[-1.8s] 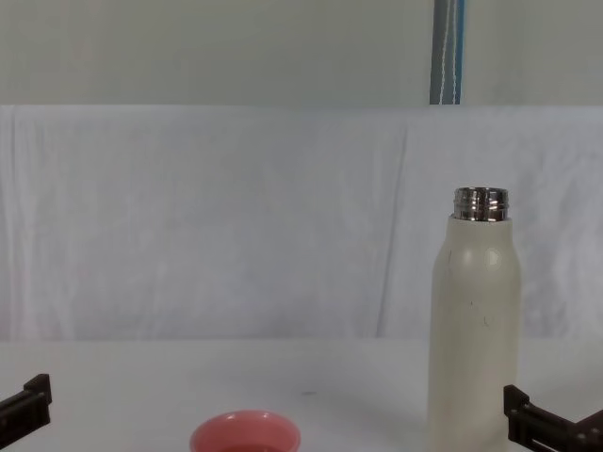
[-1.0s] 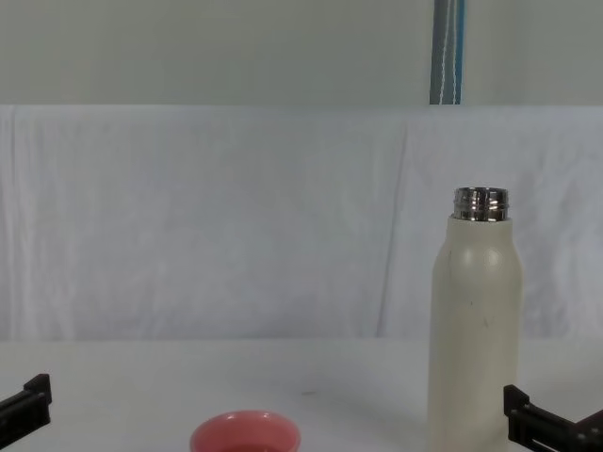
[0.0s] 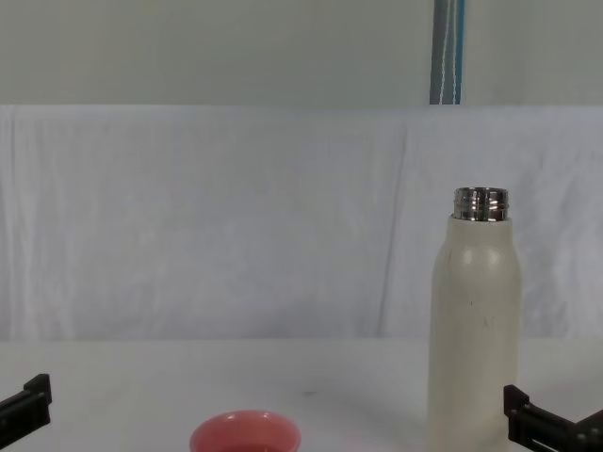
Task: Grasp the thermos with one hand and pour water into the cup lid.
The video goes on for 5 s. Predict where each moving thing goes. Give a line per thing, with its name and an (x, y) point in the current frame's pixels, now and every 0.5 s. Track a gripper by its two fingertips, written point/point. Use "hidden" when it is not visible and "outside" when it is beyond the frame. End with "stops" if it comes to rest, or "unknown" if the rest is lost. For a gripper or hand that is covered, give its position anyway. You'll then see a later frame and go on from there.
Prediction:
robot's right gripper: (506, 386)/outside (506, 386)/outside (503, 377)/(599, 361) (505, 345)/(593, 335) (502, 343)/(586, 335) (490, 353)/(570, 349) (476, 370)/(553, 365) (459, 362)/(533, 357) (451, 357)/(524, 352) (438, 352)/(510, 347) (427, 352)/(497, 347)

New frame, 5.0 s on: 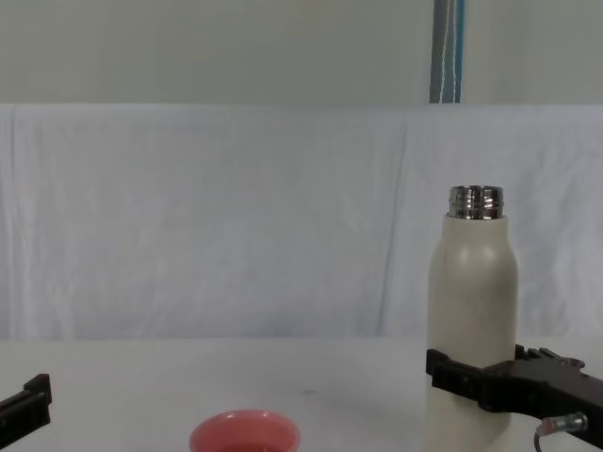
cream thermos bottle: (472, 340) (472, 339) (474, 339) (474, 339) (475, 333) (490, 293) (484, 281) (451, 318) (429, 340) (420, 342) (412, 344)
robot's right gripper: (427, 352)/(497, 347) (421, 348)/(492, 345) (424, 348)/(491, 345) (424, 349)/(492, 345) (424, 346)/(491, 343) (447, 313)/(516, 293) (458, 316)/(519, 256) (433, 367)/(477, 282) (423, 394)/(451, 302) (422, 380)/(444, 290) (410, 379)/(429, 289)

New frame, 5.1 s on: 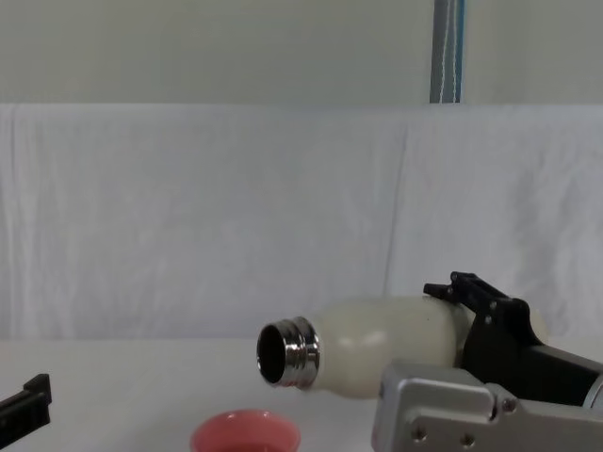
cream thermos bottle: (410, 345) (398, 354) (393, 354) (393, 352) (391, 351) (389, 349) (392, 351) (394, 347) (396, 351) (398, 354) (399, 358)
robot's right gripper: (409, 380)/(427, 289) (399, 387)/(412, 296) (396, 383)/(406, 292) (396, 380)/(405, 289) (395, 378)/(403, 288) (393, 378)/(402, 288) (395, 379)/(404, 289) (397, 376)/(406, 286) (399, 375)/(408, 285) (402, 381)/(410, 291) (403, 389)/(411, 299)

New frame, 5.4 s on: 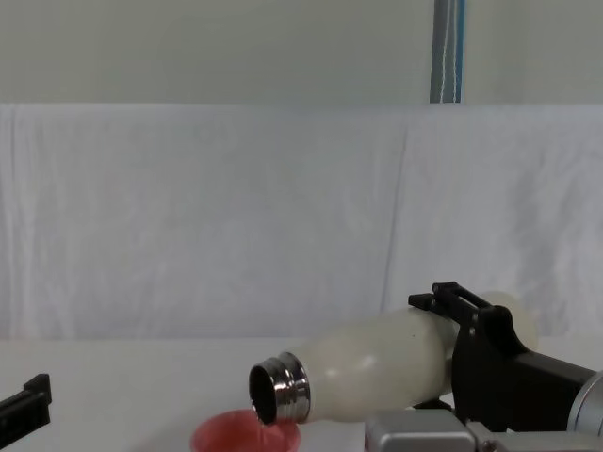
cream thermos bottle: (400, 362) (403, 357) (407, 341) (414, 308) (421, 276) (459, 276) (506, 285) (507, 331) (495, 327) (489, 332) (482, 337)
robot's right gripper: (405, 389)/(412, 300) (408, 386)/(415, 296) (407, 375)/(416, 286) (394, 366)/(414, 275) (391, 327)/(442, 252) (427, 284)/(494, 252) (453, 310)/(522, 299) (455, 344)/(524, 337) (445, 334)/(512, 330) (436, 343)/(503, 337) (434, 347)/(500, 340)

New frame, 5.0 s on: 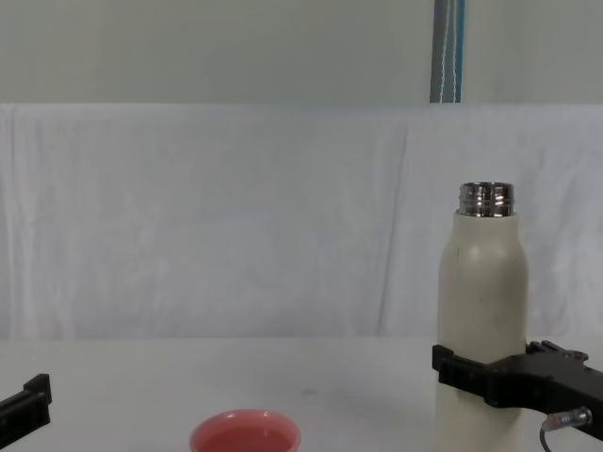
robot's right gripper: (434, 347)/(500, 340) (433, 349)/(499, 342) (433, 349)/(499, 342) (432, 349)/(501, 342) (432, 349)/(501, 342) (431, 347)/(501, 340) (429, 339)/(498, 332) (437, 338)/(507, 329) (441, 335)/(511, 327) (443, 329)/(513, 320) (458, 330)/(530, 321)

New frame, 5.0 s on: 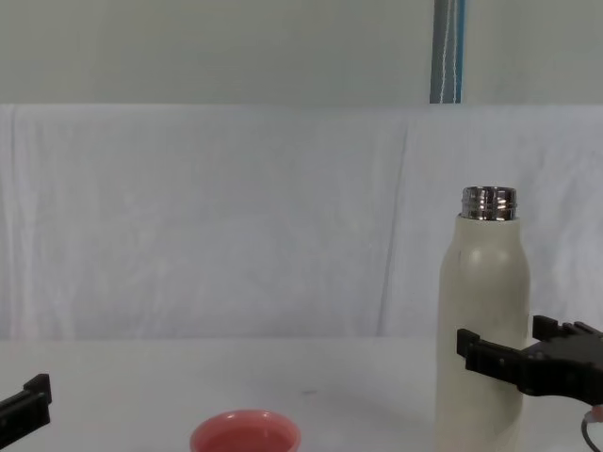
robot's right gripper: (458, 330)/(530, 321) (479, 328)/(555, 317) (489, 345)/(570, 330) (470, 367)/(550, 349) (454, 389)/(530, 368) (441, 395)/(514, 376) stops

